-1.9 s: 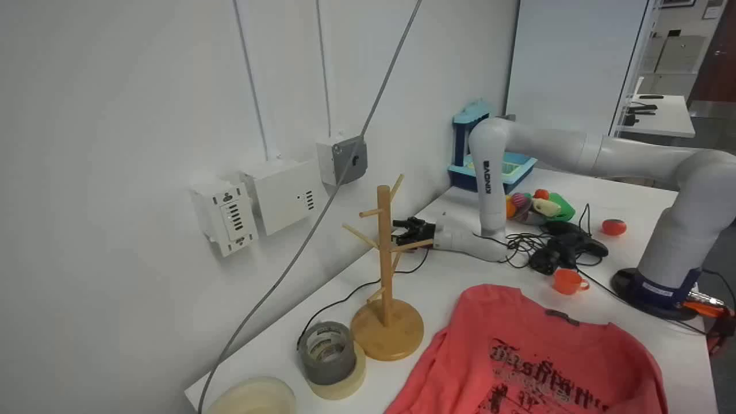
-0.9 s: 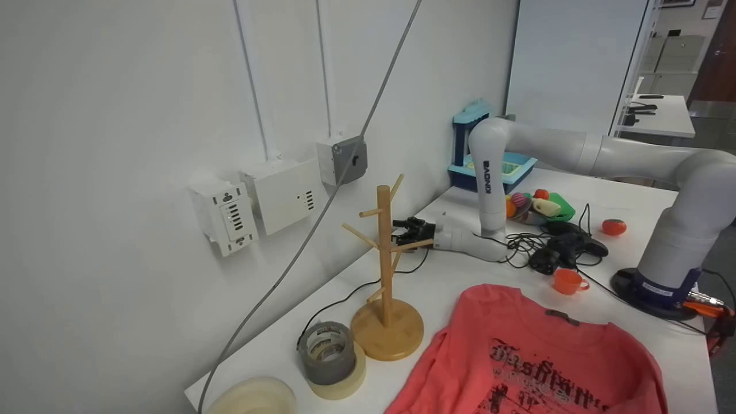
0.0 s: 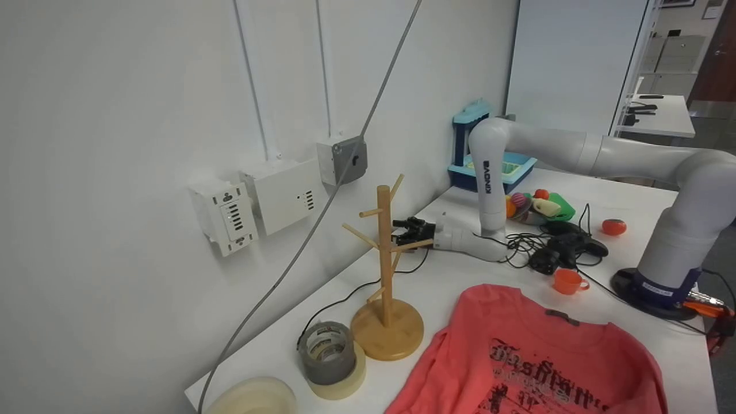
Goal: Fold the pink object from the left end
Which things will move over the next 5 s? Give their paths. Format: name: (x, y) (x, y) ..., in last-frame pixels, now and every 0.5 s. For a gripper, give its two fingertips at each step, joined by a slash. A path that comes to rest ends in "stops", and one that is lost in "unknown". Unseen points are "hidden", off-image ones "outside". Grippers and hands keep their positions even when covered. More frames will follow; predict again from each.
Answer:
gripper: outside outside outside outside outside outside outside/(712, 17) outside/(686, 125) outside/(691, 242) outside/(691, 245) outside/(667, 305)

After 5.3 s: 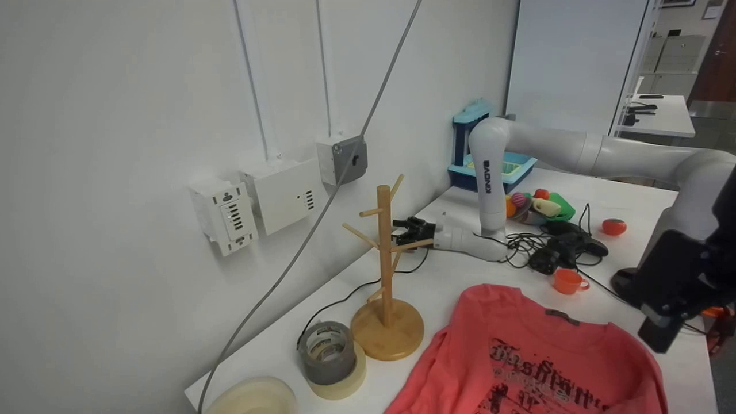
gripper: outside/(653, 341) outside/(654, 345) outside/(654, 352) outside/(638, 396) (735, 400)/(637, 393) outside outside outside outside outside outside

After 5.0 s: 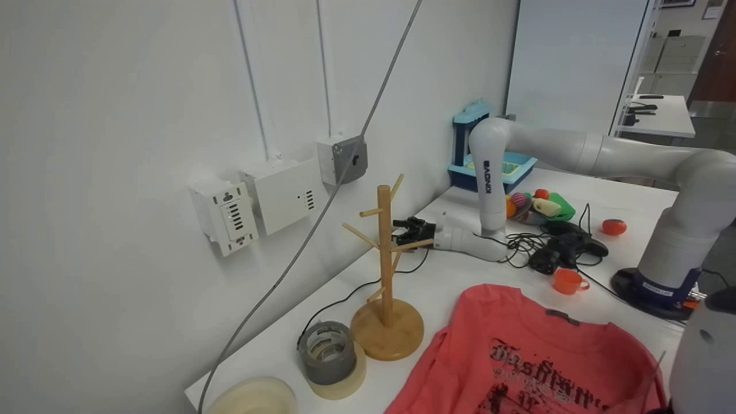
pink printed sweatshirt: (534, 375) (534, 375) (534, 375) (534, 375) (534, 375) (534, 375) (537, 377) (542, 379) (544, 378) stops
gripper: outside outside outside outside outside outside outside outside outside (645, 406)/(645, 406) (656, 382)/(639, 376)

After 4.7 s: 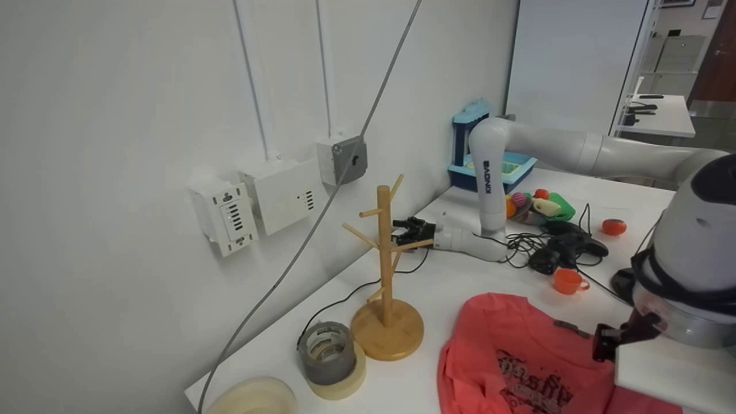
gripper: (642, 378)/(640, 377) (675, 396)/(634, 385) outside/(618, 392) outside outside outside outside outside outside outside (534, 378)/(526, 376)

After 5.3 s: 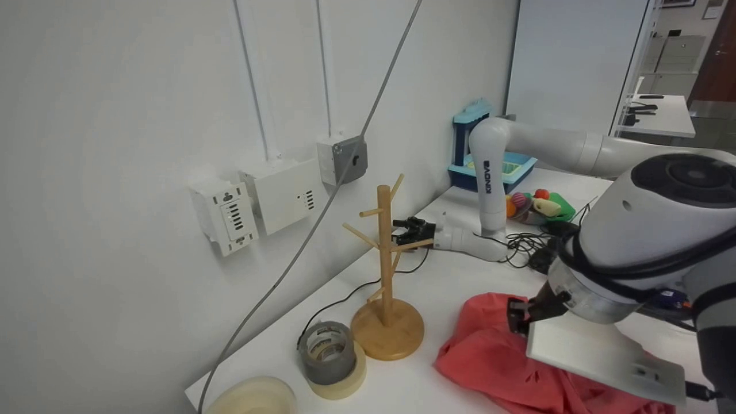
gripper: (536, 346)/(529, 344) (534, 326)/(527, 323) (538, 336)/(530, 333) (539, 345)/(532, 342) (539, 345)/(532, 342) (550, 335)/(543, 332) (561, 312)/(554, 308) (546, 310)/(539, 305) (555, 309)/(523, 283) (563, 303)/(522, 268) (596, 319)/(544, 281)

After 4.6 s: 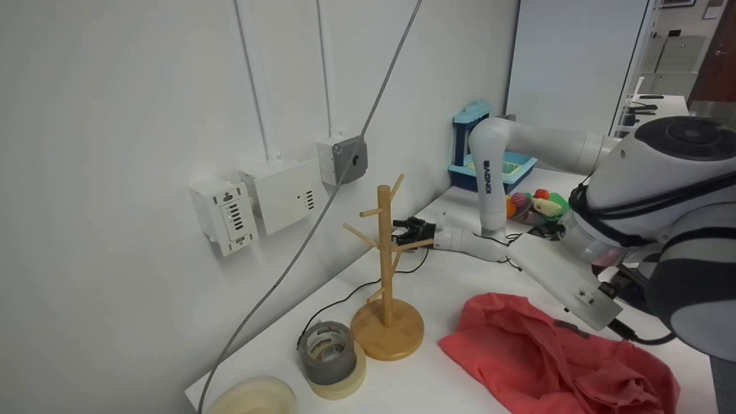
gripper: (566, 305)/(524, 269) (604, 321)/(549, 283) (619, 307)/(558, 268) (636, 309)/(570, 261) (649, 320)/(582, 266) (651, 327)/(579, 277) (662, 306)/(589, 284) (657, 298)/(586, 282) (659, 300)/(591, 297) (654, 313)/(598, 324) (655, 321)/(604, 338)

